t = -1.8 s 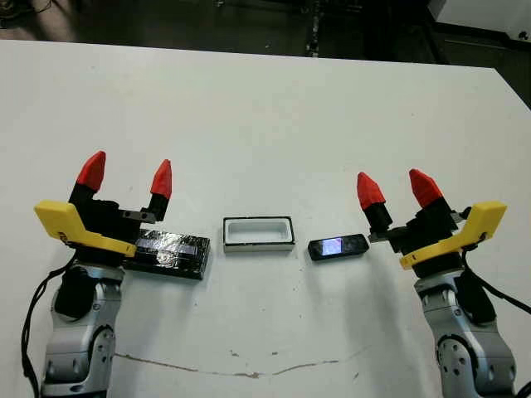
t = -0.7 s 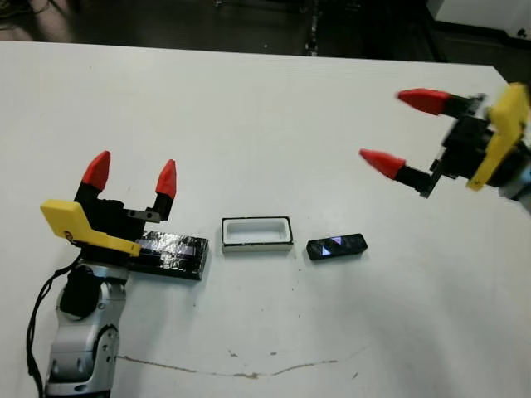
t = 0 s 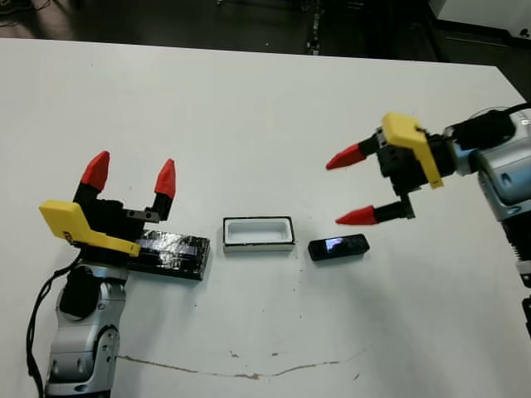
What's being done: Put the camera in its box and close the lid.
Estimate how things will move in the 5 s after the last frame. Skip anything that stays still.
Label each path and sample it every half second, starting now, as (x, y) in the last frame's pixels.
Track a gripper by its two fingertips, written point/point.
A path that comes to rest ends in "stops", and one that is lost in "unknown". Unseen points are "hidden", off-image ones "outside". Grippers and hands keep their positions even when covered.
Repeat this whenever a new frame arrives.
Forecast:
small black camera: (339, 247) (339, 247) (339, 247) (339, 247) (339, 247) (338, 247) (337, 246) (334, 239) (322, 211) (311, 183) (298, 178)
right gripper: (335, 221)/(326, 167) (335, 244)/(320, 192) (333, 254)/(314, 201) (332, 263)/(310, 209) (331, 270)/(308, 218) (325, 267)/(308, 226) (318, 259)/(309, 234) (314, 252)/(307, 232) (302, 216)/(300, 198) (289, 180)/(293, 164) (276, 173)/(281, 157)

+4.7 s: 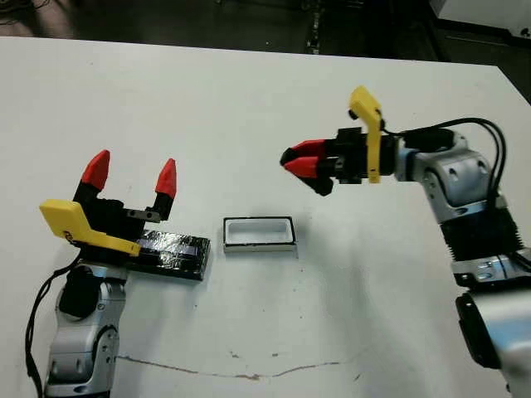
small black camera: (306, 172) (293, 182) (280, 193) (267, 203) (262, 211) (257, 216) (252, 219) (253, 223) (258, 225) (262, 226) (263, 228)
right gripper: (284, 166)/(290, 150) (270, 177)/(275, 161) (257, 189)/(261, 173) (243, 201)/(247, 184) (237, 211)/(241, 194) (232, 218)/(235, 200) (226, 222)/(229, 203) (227, 227)/(230, 208) (231, 229)/(235, 211) (235, 232)/(238, 213) (237, 234)/(239, 215)

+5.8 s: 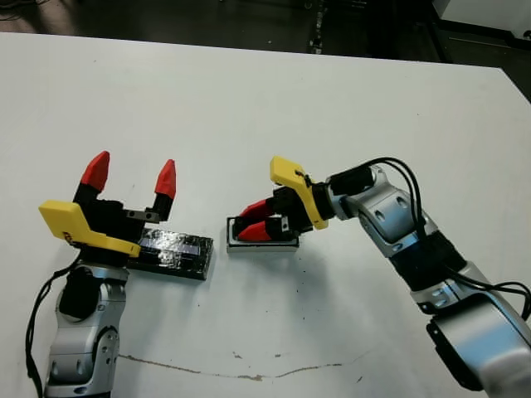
left gripper: (107, 152)/(172, 160) (107, 152)/(173, 160) (108, 152)/(173, 160) (109, 152)/(173, 160) (107, 150)/(171, 159) (90, 132)/(162, 150) (119, 122)/(163, 177) (152, 147)/(156, 210) (168, 182)/(158, 239) (177, 205)/(160, 264) (178, 216)/(158, 277)
right gripper: (237, 238)/(240, 216) (243, 249)/(242, 216) (248, 260)/(245, 216) (254, 227)/(253, 180) (287, 176)/(303, 140) (356, 177)/(374, 164) (377, 194)/(384, 191) (377, 197)/(381, 195) stops

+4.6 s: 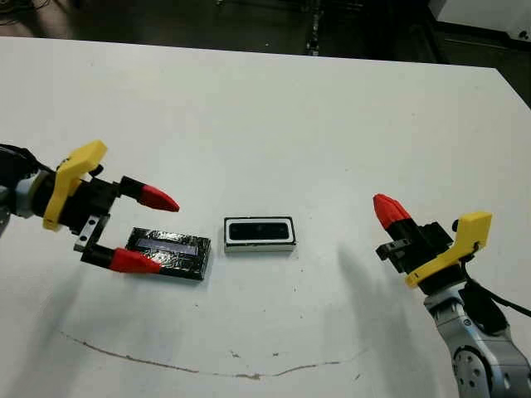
glossy black box lid: (165, 254) (165, 254) (165, 254) (165, 254) (165, 254) (165, 254) (165, 254) (166, 253) (167, 255) (168, 243) (173, 209)
left gripper: (179, 209)/(161, 269) (178, 217)/(157, 279) (179, 223)/(162, 282) (182, 226)/(166, 282) (186, 227)/(171, 282) (184, 228)/(171, 281) (183, 229)/(170, 281) (182, 226)/(172, 277) (179, 232)/(173, 276) (175, 225)/(174, 262) (174, 191)/(185, 223)

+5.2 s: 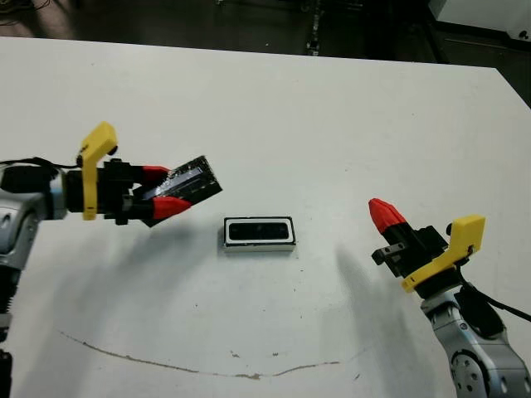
glossy black box lid: (177, 192) (194, 204) (212, 216) (220, 221) (228, 226) (232, 227) (238, 227) (252, 227) (261, 227) (266, 229) (268, 230)
left gripper: (174, 173)/(191, 204) (193, 186)/(207, 217) (213, 199)/(223, 230) (221, 203)/(230, 236) (228, 208)/(236, 241) (232, 209)/(239, 243) (238, 209)/(247, 243) (252, 210)/(262, 242) (263, 211)/(273, 244) (269, 212)/(278, 246) (273, 213)/(280, 249)

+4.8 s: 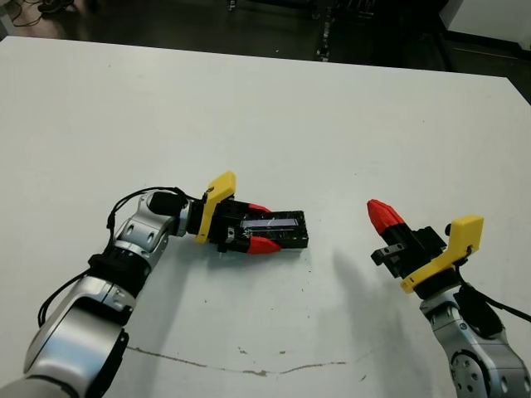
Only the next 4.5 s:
glossy black box lid: (269, 230) (268, 231) (264, 232) (258, 232) stops
left gripper: (272, 213)/(281, 248) (274, 213)/(279, 251) (273, 207)/(276, 252) (245, 205)/(251, 256) (206, 212)/(212, 262) (170, 169)/(190, 212) (212, 158)/(233, 182) (265, 197)/(272, 204) (274, 209)/(277, 213) (270, 206)/(272, 209)

